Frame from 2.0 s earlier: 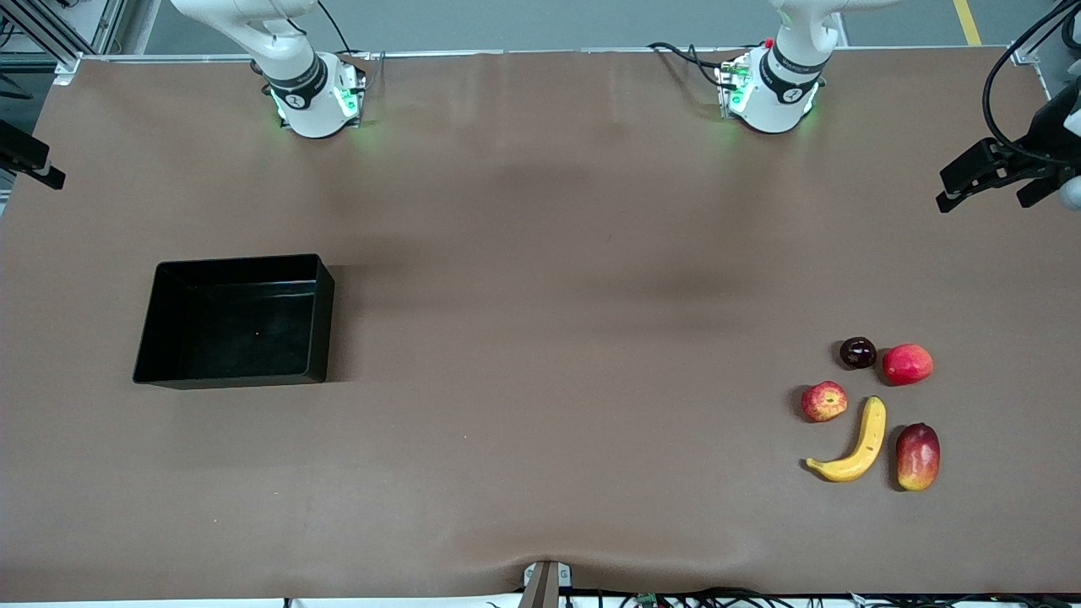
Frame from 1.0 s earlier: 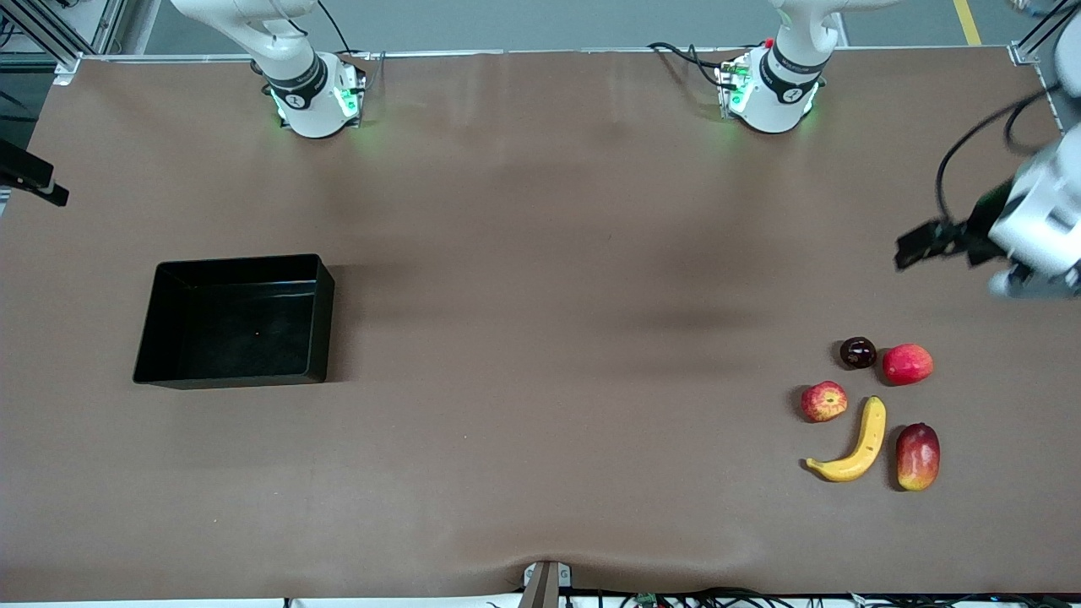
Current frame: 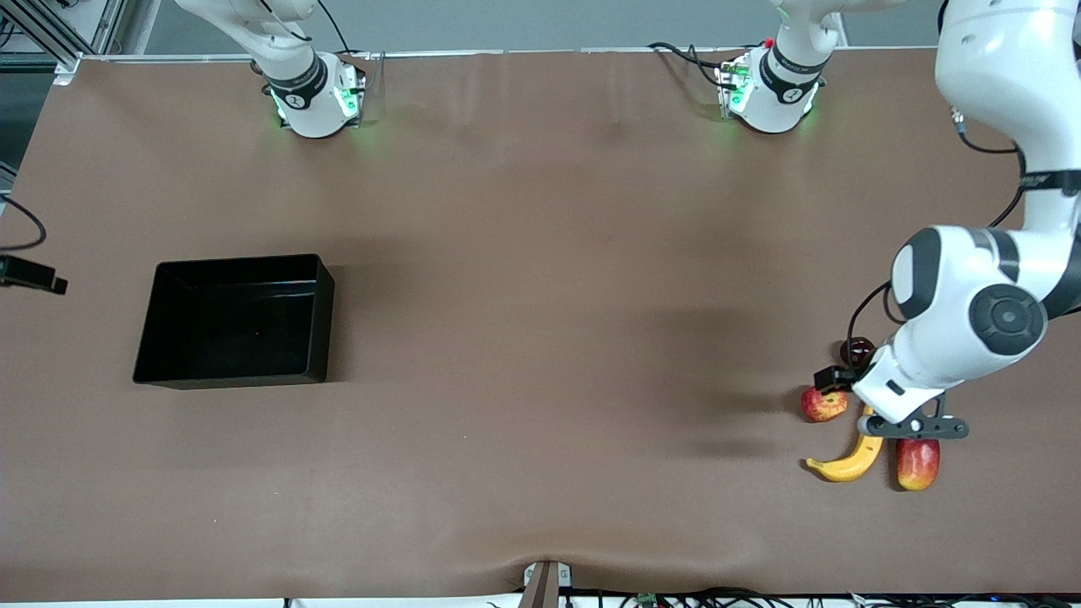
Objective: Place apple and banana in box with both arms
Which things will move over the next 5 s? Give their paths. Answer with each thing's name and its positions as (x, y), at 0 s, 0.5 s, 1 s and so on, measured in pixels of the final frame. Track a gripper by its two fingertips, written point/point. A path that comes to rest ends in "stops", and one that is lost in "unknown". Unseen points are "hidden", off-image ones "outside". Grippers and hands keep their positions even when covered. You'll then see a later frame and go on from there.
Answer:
black box: (235, 321) (235, 321) (235, 321) (232, 321) (236, 310) (258, 310) (362, 323) (455, 325) (541, 343) (558, 342) (574, 341)
red-yellow apple: (824, 400) (824, 400) (824, 400) (824, 400) (824, 400) (831, 408) (851, 404) (848, 391) (813, 382) (762, 371) (712, 360)
robot's left gripper: (824, 390)/(879, 392) (812, 411)/(865, 415) (814, 409)/(864, 410) (804, 405)/(852, 402) (810, 404)/(844, 402) (819, 411)/(855, 409) (839, 404)/(879, 401) (833, 388)/(876, 387) (795, 381)/(838, 378) (737, 368)/(779, 363) (697, 357)/(737, 352)
robot's right gripper: outside/(62, 287) (73, 318)/(115, 325) (92, 340)/(135, 337) (131, 330)/(147, 327) (148, 325)/(150, 324) (161, 328)/(163, 328) (270, 340)/(272, 340) (367, 342)/(370, 341) (456, 340)/(459, 340) (486, 333)/(497, 334) (438, 361)/(484, 359)

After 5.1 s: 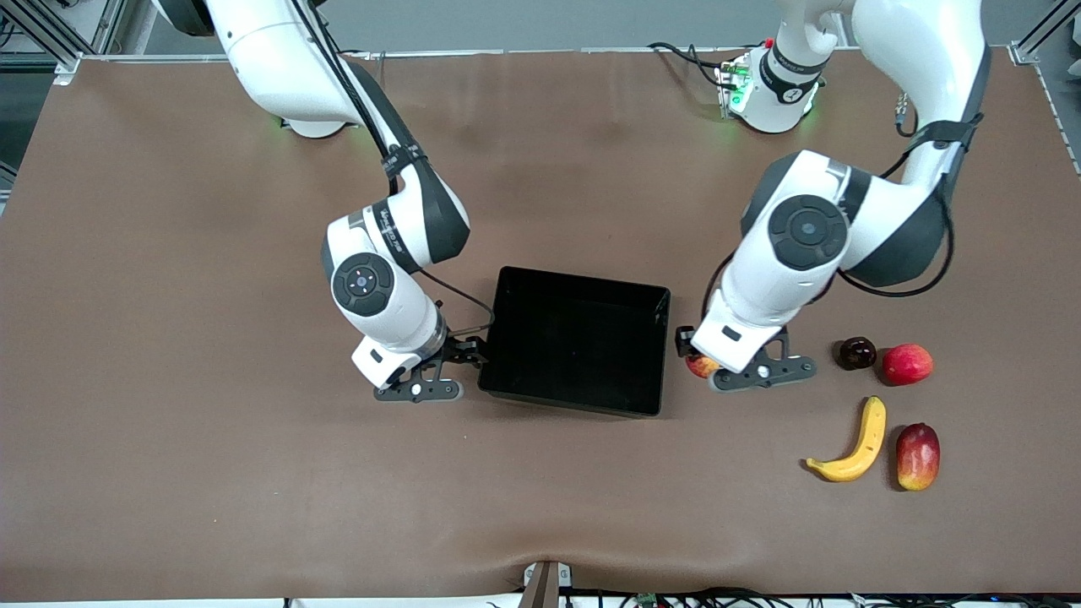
red-yellow apple: (704, 358) (667, 346) hidden hidden hidden hidden (611, 324) stops
robot's left gripper: (692, 356)/(732, 350) (642, 343)/(681, 337) (597, 329)/(632, 326) (596, 332)/(629, 329) (595, 330)/(627, 326) (593, 341)/(639, 334) (694, 373)/(749, 367) (783, 389)/(837, 388) (830, 406)/(881, 416) (847, 421)/(895, 443) (844, 433)/(888, 459)
robot's right gripper: (429, 364)/(478, 362) (327, 365)/(383, 371) (230, 325)/(291, 335) (146, 289)/(209, 295) (102, 245)/(166, 250) outside/(56, 232) outside/(63, 225) (10, 230)/(82, 226) (7, 229)/(79, 225) (16, 224)/(88, 220) outside/(60, 219)

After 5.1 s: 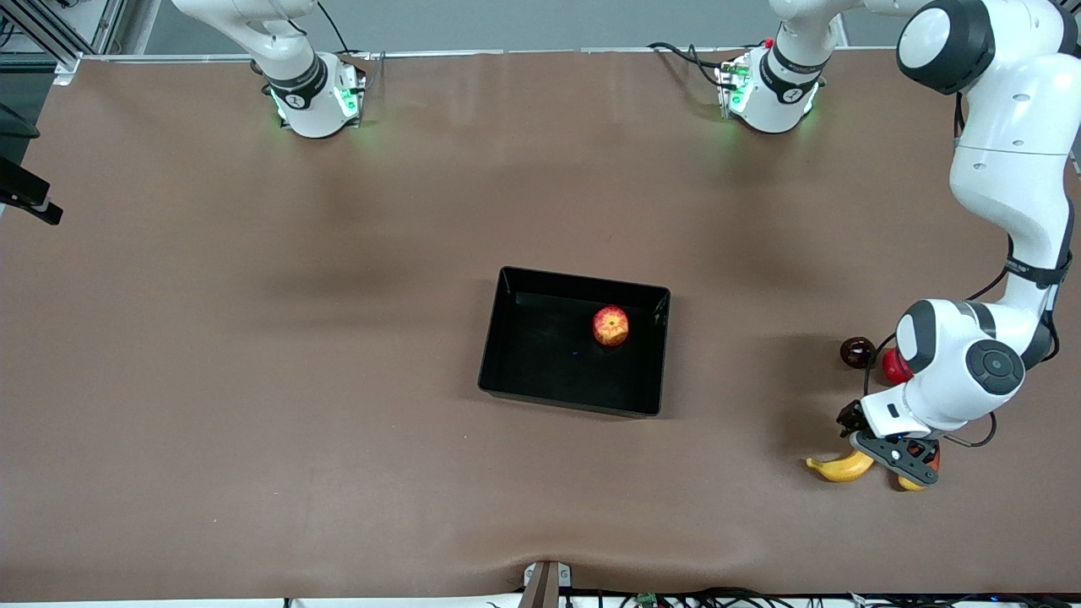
yellow banana: (855, 446) (851, 452) (821, 436) (729, 395) (636, 354) (550, 317) (548, 327) stops
robot's left gripper: (844, 435)/(887, 460) (853, 459)/(870, 470) (825, 444)/(845, 452) (750, 415)/(770, 419) (621, 357)/(641, 357) (545, 309)/(564, 308) (547, 329)/(564, 328) (546, 334)/(562, 333) (539, 355)/(582, 349) (634, 366)/(691, 346) (773, 336)/(839, 318)

